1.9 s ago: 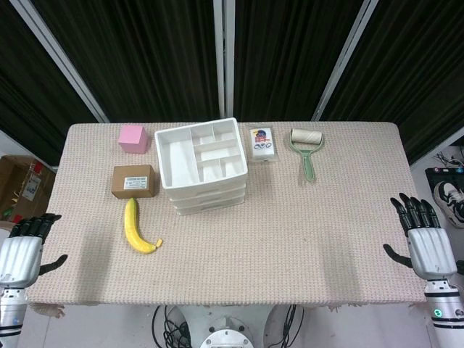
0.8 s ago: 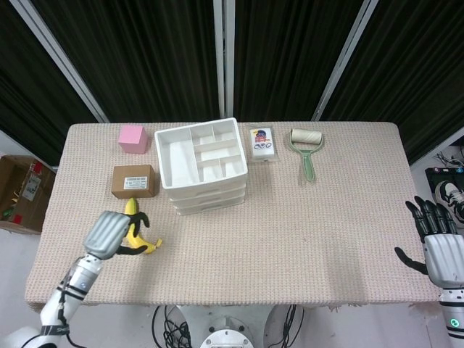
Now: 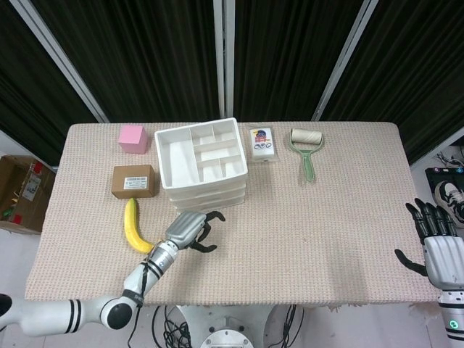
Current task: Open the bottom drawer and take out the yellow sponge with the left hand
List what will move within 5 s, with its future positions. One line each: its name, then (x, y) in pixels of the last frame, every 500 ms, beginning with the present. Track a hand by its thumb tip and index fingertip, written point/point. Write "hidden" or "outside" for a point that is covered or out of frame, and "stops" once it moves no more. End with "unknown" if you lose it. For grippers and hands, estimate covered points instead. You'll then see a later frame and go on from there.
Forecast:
white plastic drawer unit: (202, 165) (202, 165) (200, 162) (197, 158) (196, 157) (196, 157) (196, 157) (196, 157) (198, 159) (201, 164) (204, 169)
clear plastic drawer: (209, 202) (209, 202) (206, 197) (203, 193) (202, 191) (202, 191) (202, 191) (202, 191) (204, 194) (206, 199) (209, 205)
left robot hand: (216, 246)/(224, 220) (210, 244)/(219, 215) (198, 232)/(202, 214) (194, 222)/(194, 212) (203, 225)/(205, 202) (215, 228)/(214, 205) (214, 219)/(212, 201) (213, 213)/(212, 200) (212, 213)/(213, 202) (213, 217)/(216, 208) (214, 228)/(217, 215)
right robot hand: (396, 250)/(407, 204) (397, 252)/(408, 206) (396, 253)/(408, 206) (398, 253)/(410, 207) (399, 255)/(412, 208) (398, 256)/(411, 210) stops

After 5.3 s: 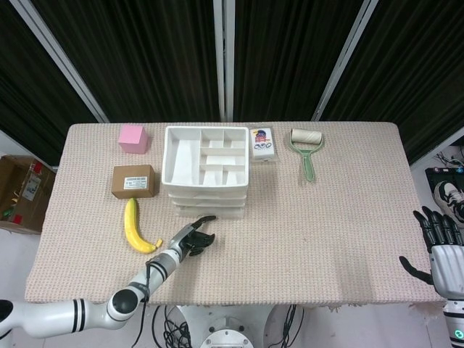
clear plastic drawer: (210, 207) (210, 207) (210, 207) (210, 209) (212, 217) (214, 224) stops
yellow sponge cube: hidden hidden hidden (186, 207) (187, 215) (189, 224) (191, 228) stops
pink bottle cap: hidden hidden hidden (205, 207) (206, 216) (208, 225) stops
yellow candy packet: hidden hidden hidden (227, 204) (227, 212) (229, 220) stops
left robot hand: (214, 235)/(215, 217) (205, 239)/(212, 216) (199, 229)/(206, 207) (202, 233)/(210, 215) (205, 245)/(212, 229) (207, 256)/(217, 236) (204, 251)/(217, 226) (196, 237)/(208, 214) (193, 236)/(205, 217) stops
right robot hand: (400, 257)/(414, 211) (399, 257)/(413, 211) (400, 257)/(414, 212) (401, 257)/(415, 212) (401, 257)/(415, 212) (402, 258)/(417, 212) (403, 259)/(419, 213) (404, 260)/(420, 214) stops

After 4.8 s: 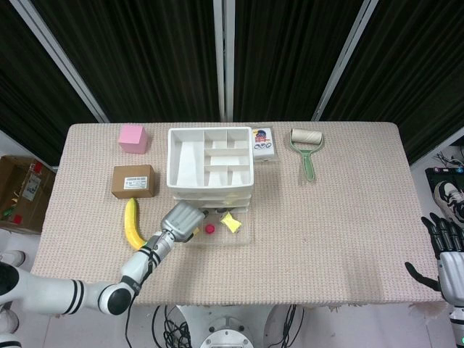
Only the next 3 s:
yellow sponge cube: (191, 229) (190, 228) hidden hidden hidden (225, 246) (234, 263)
left robot hand: (193, 234)/(204, 217) (191, 233)/(201, 219) (186, 230)/(196, 217) (186, 229)/(196, 217) (190, 225)/(202, 214) (217, 247)/(229, 238) (228, 267)/(243, 255)

